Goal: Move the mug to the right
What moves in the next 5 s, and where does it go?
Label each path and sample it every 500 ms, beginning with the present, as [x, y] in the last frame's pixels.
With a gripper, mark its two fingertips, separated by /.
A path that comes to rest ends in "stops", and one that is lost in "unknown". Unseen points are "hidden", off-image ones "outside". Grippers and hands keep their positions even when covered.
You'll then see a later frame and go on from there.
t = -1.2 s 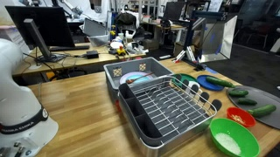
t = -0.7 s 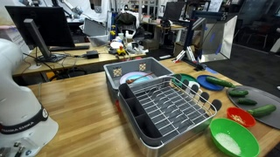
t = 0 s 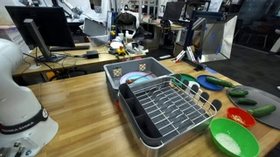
gripper: outside/[275, 39] [274, 52]/[263, 54] [274, 52]/[262, 54] [259, 54]/[252, 58] [227, 64]/[223, 68] [221, 68]/[218, 72] [218, 72]/[215, 76] [212, 83]/[208, 87] [209, 89]/[205, 94] [206, 90]/[203, 96] [203, 91]/[200, 97]

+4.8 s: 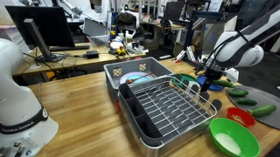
white translucent mug: [193, 89] [193, 89] [193, 89] [196, 87] [203, 84] [213, 87] [218, 89] [218, 89] [219, 90] [221, 91] [222, 95]
gripper: [204, 91]/[201, 97] [202, 92]/[200, 96] [200, 94]/[200, 94] [202, 92]/[202, 92] [211, 87]/[211, 88] [222, 90]/[223, 91] [226, 89]/[227, 90] [227, 89]/[227, 90] [224, 90]/[225, 91] [226, 90]/[228, 91] [225, 90]/[228, 92]

